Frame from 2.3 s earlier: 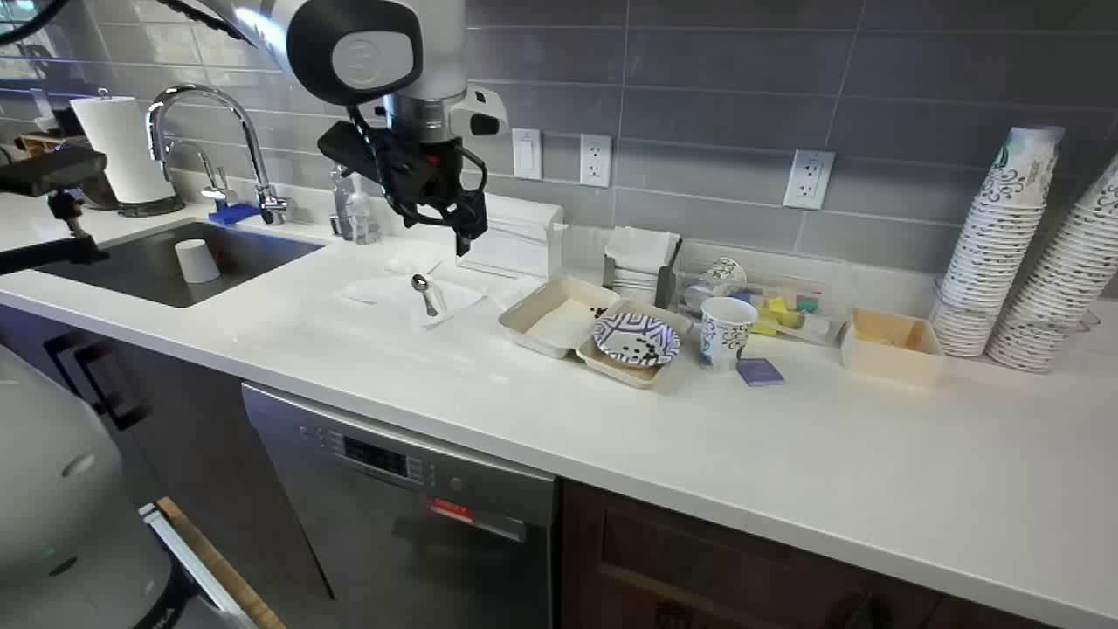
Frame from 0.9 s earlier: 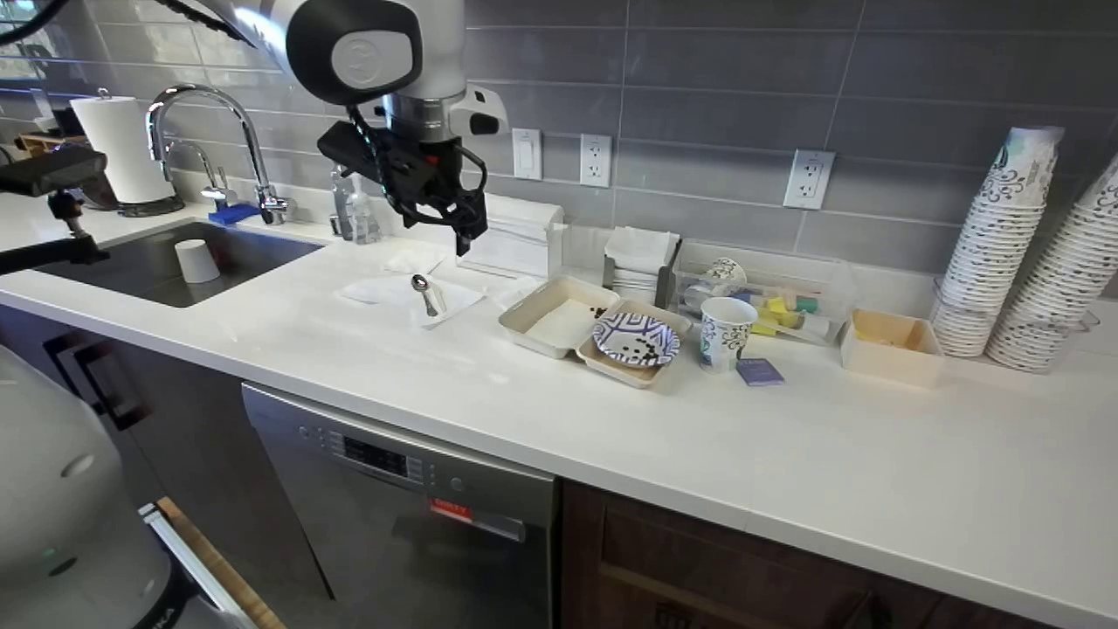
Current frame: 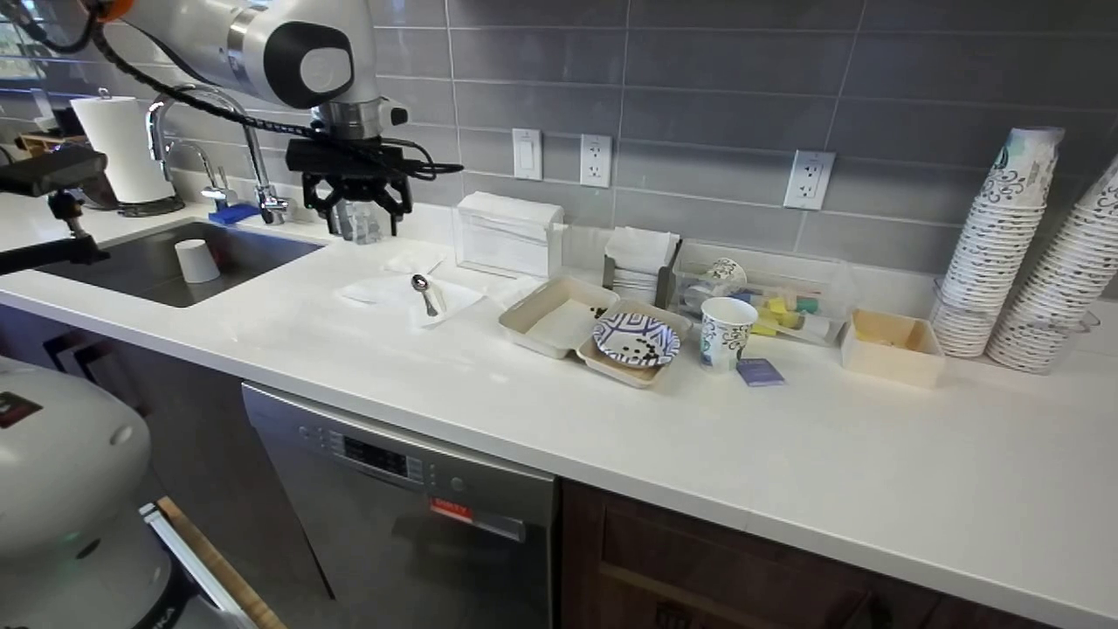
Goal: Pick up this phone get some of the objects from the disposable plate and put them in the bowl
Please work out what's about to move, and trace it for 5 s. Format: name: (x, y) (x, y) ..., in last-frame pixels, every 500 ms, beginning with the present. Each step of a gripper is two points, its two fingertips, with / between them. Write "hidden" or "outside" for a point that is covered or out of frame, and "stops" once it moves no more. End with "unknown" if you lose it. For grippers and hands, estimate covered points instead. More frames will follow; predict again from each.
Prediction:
gripper: (395, 233)/(338, 232) (418, 246)/(369, 257) (425, 267)/(381, 279) (429, 263)/(388, 276) (433, 267)/(392, 279) (437, 275)/(397, 286) (432, 287)/(407, 294) (432, 278)/(407, 283) (429, 279)/(404, 282) (429, 285)/(406, 288) (426, 289)/(409, 291)

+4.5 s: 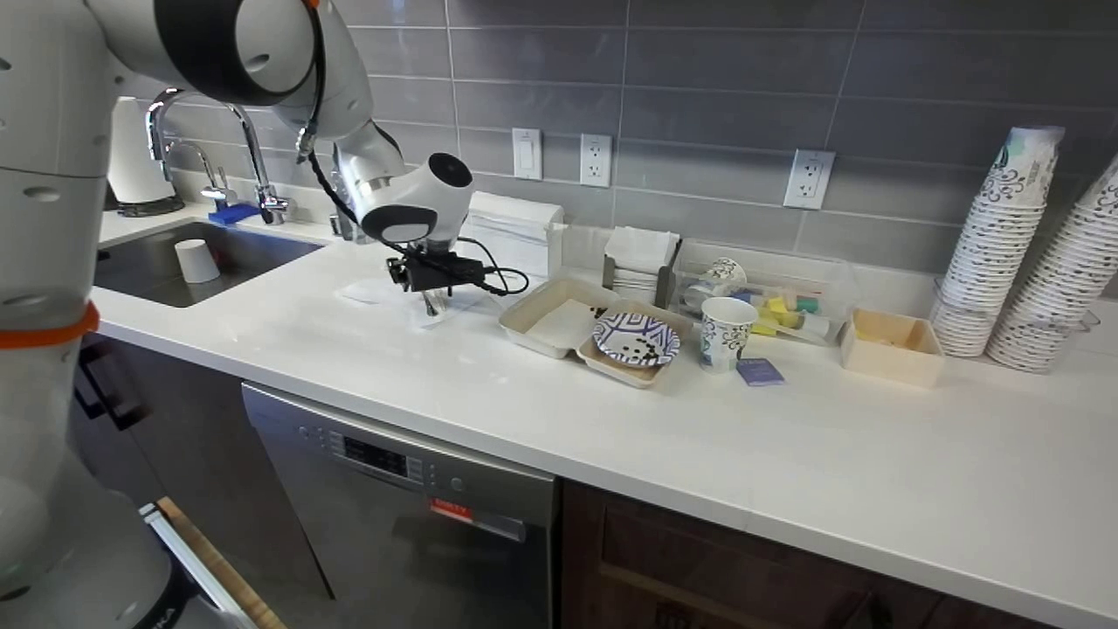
metal spoon: (425, 294) (425, 294) (425, 294) (425, 294) (430, 295) (435, 290) (435, 283) (476, 280) (497, 286) (517, 294) (542, 296)
gripper: (429, 285)/(406, 289) (426, 289)/(410, 292) (430, 292)/(414, 295) (428, 291)/(416, 293) (427, 294)/(422, 295) (430, 286)/(426, 287) (436, 284)/(432, 284) (482, 288)/(478, 287) (491, 283)/(487, 283) (519, 301)/(515, 300) (552, 303)/(548, 301)

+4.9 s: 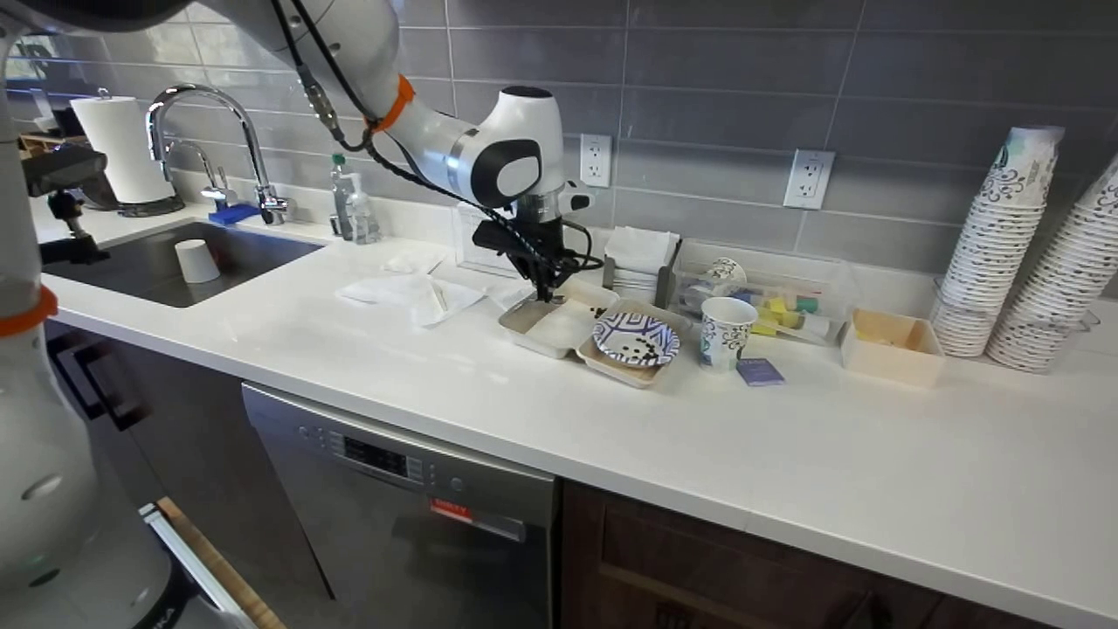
metal spoon: (540, 295) (558, 302) (566, 304) (568, 304) (571, 304) (576, 306) (580, 303) (581, 302) (584, 302) (587, 304) (589, 310)
gripper: (548, 300)/(544, 299) (566, 309)/(562, 307) (573, 309)/(569, 308) (575, 309)/(571, 308) (576, 310)/(573, 309) (581, 313)/(578, 311) (585, 310)/(582, 308) (588, 310)/(584, 308) stops

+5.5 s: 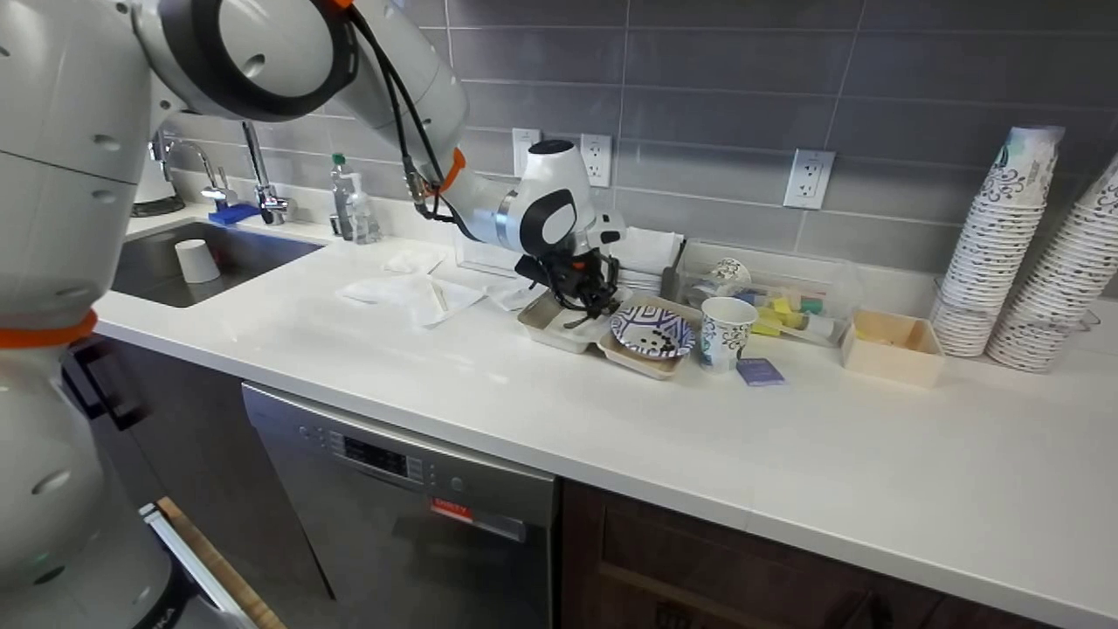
metal spoon: (590, 316) (601, 305) (612, 294) (624, 296) (636, 307) (647, 315) (658, 311) (658, 300) (648, 296) (632, 292) (603, 287)
gripper: (596, 316)/(593, 314) (604, 311)/(601, 310) (614, 288)/(611, 288) (625, 300)/(621, 299) (631, 308)/(628, 308) (649, 314)/(646, 314) (661, 308)/(657, 311) (663, 296)/(660, 300) (652, 289)/(649, 293) (636, 298)/(633, 301) (610, 283)/(606, 285)

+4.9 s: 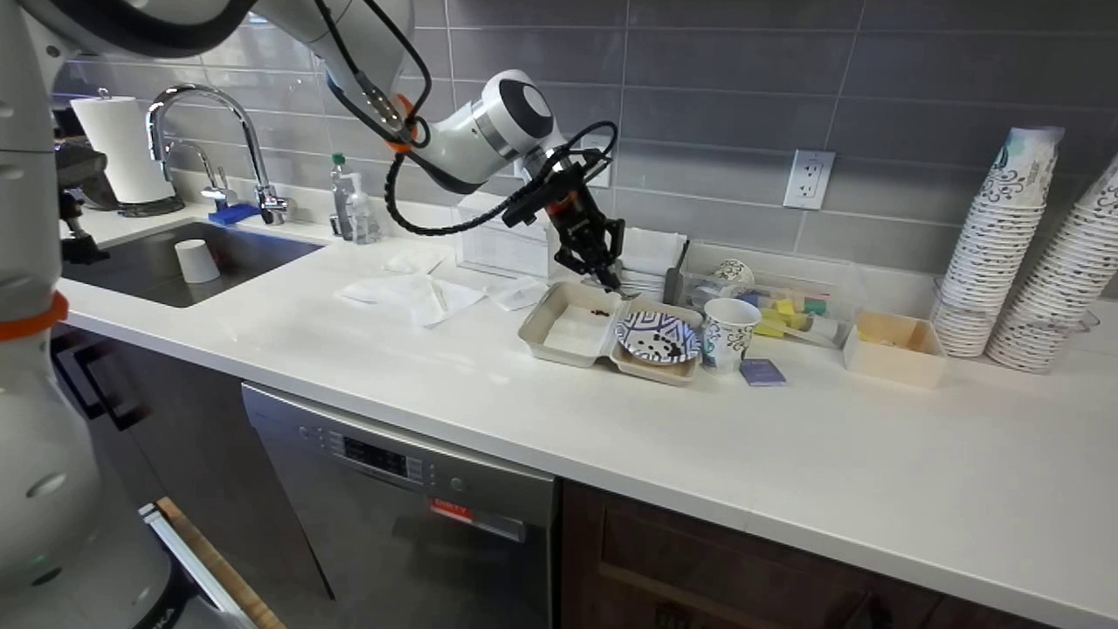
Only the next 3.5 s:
metal spoon: (613, 287) (581, 286) (568, 286) (555, 291) (560, 298) (561, 314) (563, 323) (566, 323)
gripper: (619, 287)/(615, 289) (581, 284)/(576, 285) (577, 283)/(573, 284) (555, 290)/(550, 291) (566, 296)/(562, 296) (567, 311)/(563, 312) (570, 318)/(556, 319) (577, 287)/(534, 292)

